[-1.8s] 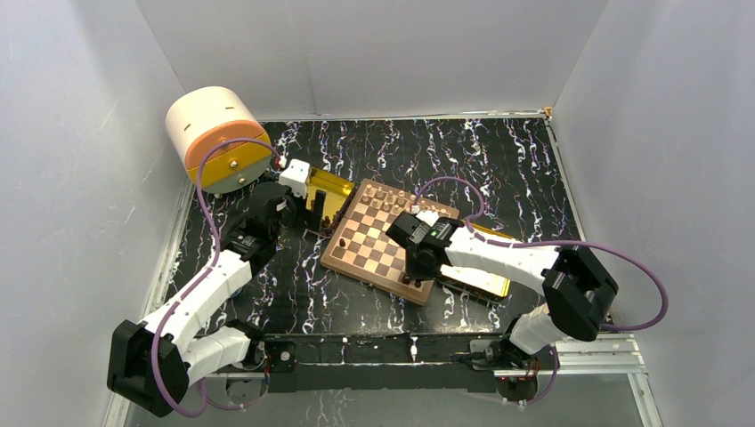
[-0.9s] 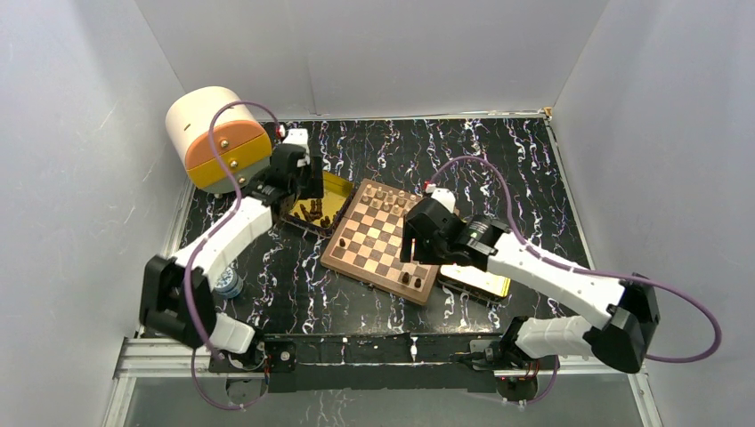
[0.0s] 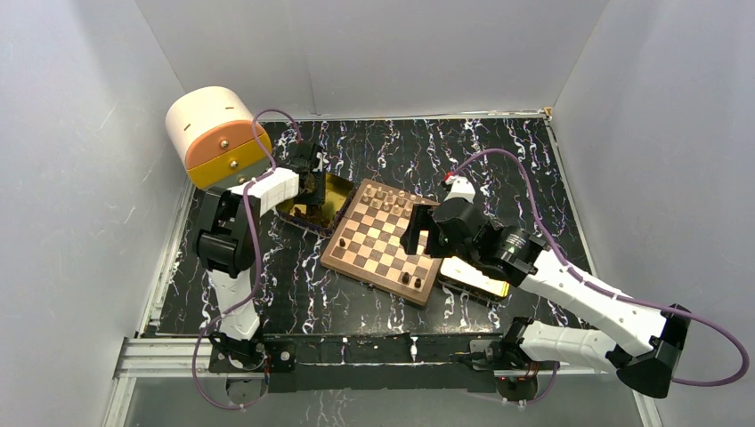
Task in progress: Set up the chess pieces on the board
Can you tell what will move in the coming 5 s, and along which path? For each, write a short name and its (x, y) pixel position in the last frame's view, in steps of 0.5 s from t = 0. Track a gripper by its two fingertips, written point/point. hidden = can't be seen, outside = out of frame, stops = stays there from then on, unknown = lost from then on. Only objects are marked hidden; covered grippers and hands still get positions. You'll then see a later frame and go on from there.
tall dark chess piece: (315, 209) (314, 206) (314, 205) (316, 201) (331, 193) (351, 186) (361, 189) (368, 195) (371, 206) (373, 218) (372, 243)
robot's left gripper: (308, 203)/(319, 203) (314, 197)/(320, 197) (314, 198)/(322, 198) (321, 200)/(325, 200) (334, 173)/(339, 172) (353, 181)/(356, 179) (365, 184)/(368, 183) (366, 191)/(369, 190) (366, 203)/(370, 203) (366, 208)/(370, 209) (372, 234)/(376, 236)
robot's right gripper: (402, 239)/(435, 240) (400, 239)/(433, 240) (401, 239)/(433, 240) (401, 239)/(433, 240) (390, 233)/(420, 232) (362, 210)/(388, 206) (350, 206)/(371, 201) (359, 203)/(365, 201) (367, 215)/(372, 212) (372, 227)/(398, 213) (415, 228)/(446, 221)

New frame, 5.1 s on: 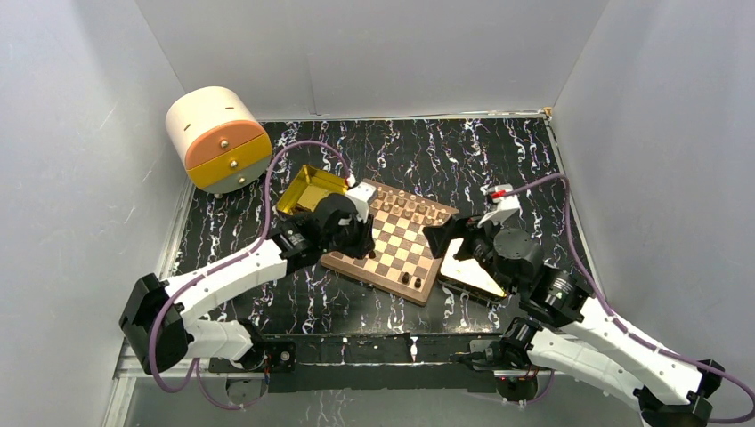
robot's left gripper: (369, 242)/(374, 244) (373, 254)/(378, 257) (368, 255)/(372, 258) (370, 253)/(375, 256) (370, 255)/(375, 258) (370, 257)/(374, 260) (369, 257)/(376, 261) (368, 250)/(379, 257) (358, 206)/(370, 209) (319, 199)/(324, 199) (320, 213)/(325, 213)
robot's right gripper: (425, 227)/(457, 222) (438, 225)/(471, 224) (439, 226)/(472, 225) (438, 226)/(471, 225) (439, 226)/(472, 225) (439, 225)/(473, 225) (440, 225)/(473, 225) (440, 225)/(473, 225) (434, 229)/(466, 227) stops

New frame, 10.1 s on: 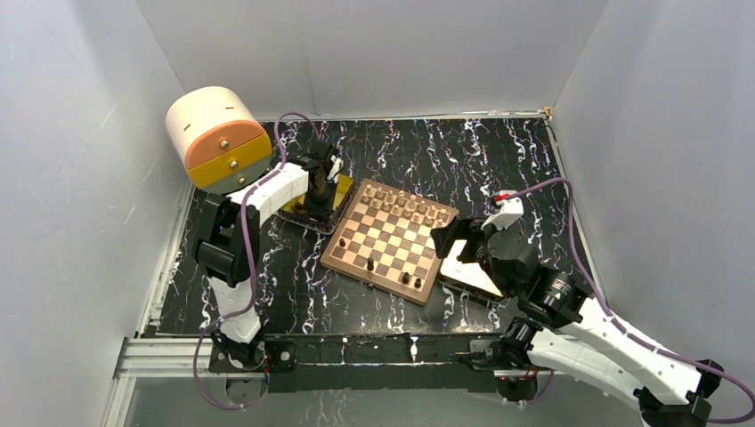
dark chess pawn: (323, 219) (323, 220) (322, 220) (323, 220) (324, 218) (329, 214) (338, 214) (368, 196) (385, 188) stops
robot's left gripper: (323, 222)/(327, 222) (325, 220)/(329, 220) (320, 222)/(324, 223) (318, 217)/(322, 218) (321, 222)/(325, 222) (320, 200)/(324, 200) (331, 214)/(335, 215) (363, 193)/(366, 192) (377, 188)/(379, 186) stops
robot's right gripper: (433, 229)/(466, 229) (434, 229)/(466, 229) (415, 231)/(447, 230) (398, 225)/(425, 224) (372, 203)/(383, 204) (374, 197)/(387, 198) (391, 214)/(414, 213) (383, 209)/(399, 209) (391, 188)/(393, 195) (397, 186)/(396, 192) (400, 183)/(398, 188)

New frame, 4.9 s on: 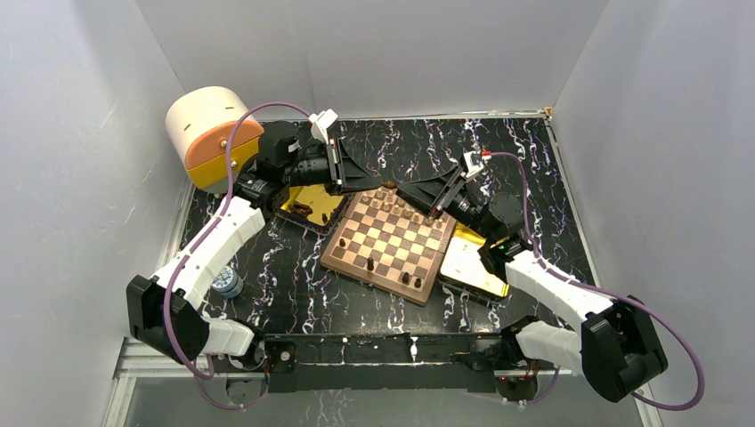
dark chess pawn: (389, 185) (389, 186) (394, 196) (402, 212) (410, 228) (410, 262) hidden (421, 272) stops
robot's left gripper: (379, 185)/(381, 184) (379, 186)/(381, 184) (379, 188)/(381, 186) (371, 195)/(373, 194) (344, 205)/(347, 206) (333, 218)/(337, 219) (332, 217)/(336, 218) (332, 217)/(336, 217) (332, 217)/(336, 217) (332, 217)/(336, 218) (339, 212)/(343, 213)
robot's right gripper: (400, 183)/(398, 189) (398, 183)/(397, 187) (399, 183)/(398, 185) (405, 190)/(405, 192) (412, 224)/(415, 225) (413, 257)/(417, 256) (418, 258)/(422, 257) (422, 268)/(426, 267) (421, 267)/(425, 267) (419, 268)/(428, 266) (412, 261)/(428, 259)

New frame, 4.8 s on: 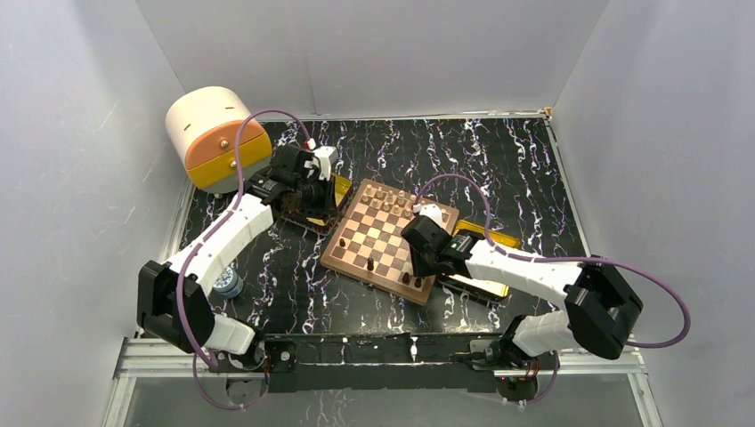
dark chess piece: (332, 218) (344, 221) (351, 232) (358, 253) (360, 259) stops
robot's left gripper: (336, 214)/(339, 215) (341, 220)/(344, 220) (352, 229)/(356, 231) (357, 253)/(360, 255) (357, 255)/(361, 257) (358, 256)/(362, 258) (357, 258)/(361, 260) (355, 256)/(363, 260) (361, 240)/(366, 242) (318, 197)/(325, 197) (299, 196)/(305, 195)
robot's right gripper: (416, 267)/(429, 265) (405, 252)/(437, 248) (421, 243)/(456, 242) (432, 243)/(468, 242) (433, 243)/(468, 242) (433, 242)/(468, 241) (433, 242)/(468, 241) (432, 241)/(468, 241) (432, 241)/(468, 240) (428, 244)/(463, 241) (427, 241)/(461, 238)

